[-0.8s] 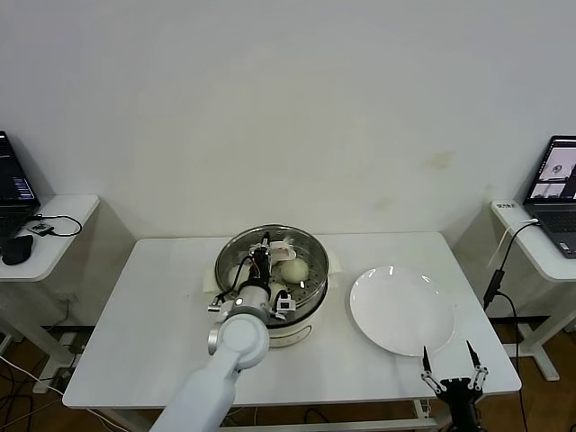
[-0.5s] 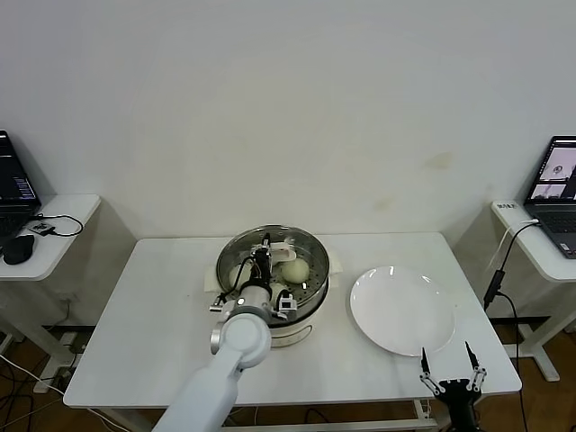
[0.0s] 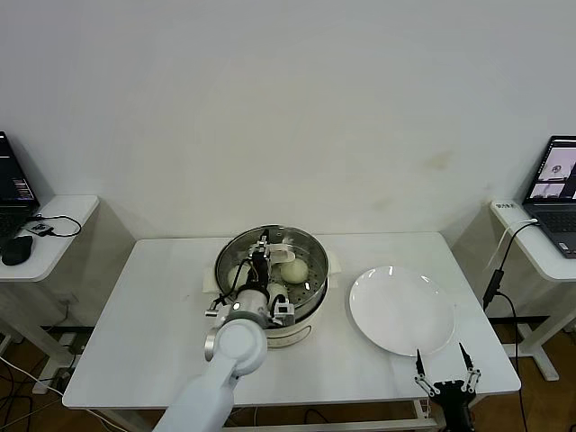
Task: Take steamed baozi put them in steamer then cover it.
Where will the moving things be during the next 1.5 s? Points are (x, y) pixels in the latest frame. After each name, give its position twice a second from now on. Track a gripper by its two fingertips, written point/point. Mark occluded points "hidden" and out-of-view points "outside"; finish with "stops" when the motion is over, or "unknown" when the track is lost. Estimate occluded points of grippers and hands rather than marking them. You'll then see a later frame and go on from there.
robot's left gripper: (268, 230)/(269, 240) (250, 236)/(259, 262) (193, 271)/(231, 291) (148, 322)/(191, 325)
robot's right gripper: (463, 345)/(422, 350) (457, 346)/(417, 351) (451, 346)/(412, 352) (433, 352)/(394, 359)

